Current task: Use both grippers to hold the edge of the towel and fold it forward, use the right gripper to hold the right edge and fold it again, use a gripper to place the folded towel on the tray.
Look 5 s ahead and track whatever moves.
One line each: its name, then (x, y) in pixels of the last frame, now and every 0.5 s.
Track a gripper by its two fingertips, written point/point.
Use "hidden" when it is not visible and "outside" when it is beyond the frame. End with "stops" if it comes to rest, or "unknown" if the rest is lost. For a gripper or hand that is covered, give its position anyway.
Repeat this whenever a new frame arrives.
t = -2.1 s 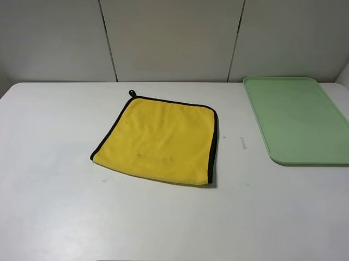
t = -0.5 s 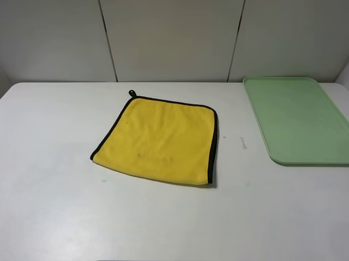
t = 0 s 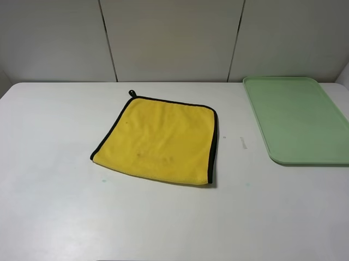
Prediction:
left gripper: outside outside outside outside outside outside (101, 128)/(89, 170) (107, 137)/(92, 178) (102, 139)/(86, 178) (101, 137)/(86, 174) (103, 136)/(88, 173)
right gripper: outside outside outside (261, 188)/(267, 130) (249, 184)/(255, 131) (234, 179)/(241, 132) (218, 174)/(226, 133) (212, 180)/(217, 142) (207, 180)/(212, 144) (205, 180)/(209, 143) (199, 195)/(201, 157)

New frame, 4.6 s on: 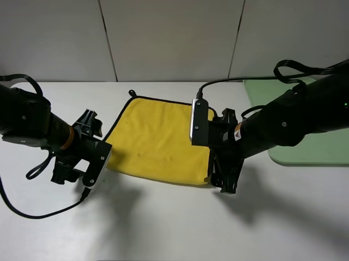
yellow towel with black trim: (159, 139) (159, 139) (159, 139) (159, 139) (159, 139) (159, 139) (160, 138) (164, 137) (168, 136) (171, 136) (171, 134)
left gripper: (102, 136)/(87, 173) (104, 136)/(88, 173) (104, 136)/(89, 174) (104, 136)/(89, 174) (101, 145)/(93, 166) (98, 155)/(97, 159) (98, 154)/(97, 158) (101, 146)/(100, 149) (104, 138)/(103, 141) (107, 131)/(106, 135) (111, 117)/(110, 121)
right gripper: (204, 180)/(209, 143) (197, 200)/(197, 162) (188, 195)/(192, 158) (194, 188)/(198, 154) (196, 183)/(198, 163) (198, 178)/(198, 174) (198, 175)/(199, 171) (206, 166)/(207, 162) (213, 157)/(214, 153) (218, 149)/(219, 146) (219, 137)/(220, 134)

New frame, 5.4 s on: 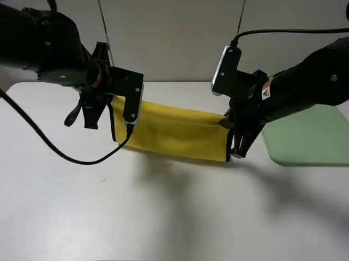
left gripper: (116, 99)/(115, 103) (117, 102)/(116, 105) (121, 102)/(120, 106) (125, 101)/(125, 106) (119, 95)/(124, 117) (117, 95)/(126, 116) (100, 95)/(118, 113) (81, 94)/(104, 110) outside outside outside
right gripper: (219, 123)/(220, 120) (210, 123)/(212, 120) (210, 121)/(211, 118) (211, 120)/(214, 116) (202, 126)/(220, 105) (202, 126)/(220, 105) (201, 125)/(220, 104) (200, 122)/(220, 102) (199, 120)/(219, 100) (198, 118)/(219, 99) (197, 117)/(219, 98)

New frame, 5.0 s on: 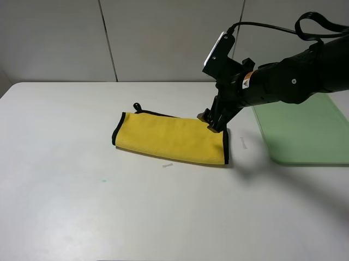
yellow towel with black trim: (172, 138) (172, 138) (172, 138) (172, 138) (172, 138) (172, 138) (172, 138) (172, 138) (173, 139) (174, 139) (183, 141)
right gripper: (197, 117)/(219, 98) (197, 117)/(219, 98) (196, 116)/(219, 98) (194, 113)/(222, 101) (194, 117)/(226, 113) (195, 130)/(227, 128) (200, 142)/(231, 139) (203, 144)/(234, 142) (207, 144)/(226, 143) (215, 146)/(219, 146) (225, 144)/(228, 143)

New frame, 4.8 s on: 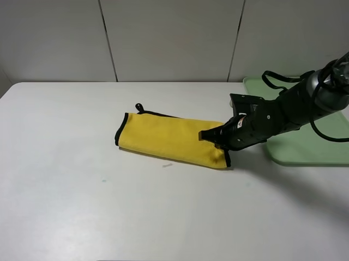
yellow towel with black trim: (174, 140) (193, 143) (215, 142) (220, 142) (207, 144) (201, 145) stops
right gripper: (215, 146)/(219, 146) (235, 140)/(239, 140) (254, 129)/(258, 128) (246, 121)/(250, 121) (212, 126)/(216, 126) (199, 136)/(203, 135) (186, 135)/(203, 133) (163, 124)/(197, 119) (174, 128)/(206, 120) (198, 139)/(228, 128) (200, 142)/(230, 132)

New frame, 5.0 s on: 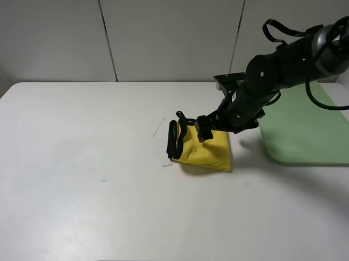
yellow towel with black trim: (199, 144) (199, 145) (201, 145) (203, 144) (233, 123) (277, 113) (312, 118) (311, 119) (312, 119) (314, 121) (315, 122)
right gripper: (200, 142)/(230, 132) (203, 150)/(230, 139) (211, 148)/(218, 146) (215, 146)/(219, 145) (243, 116)/(247, 114) (286, 105)/(290, 104) (320, 113)/(324, 111) (316, 114)/(328, 111) (307, 108)/(338, 101) (305, 93)/(338, 85) (303, 78)/(339, 69)

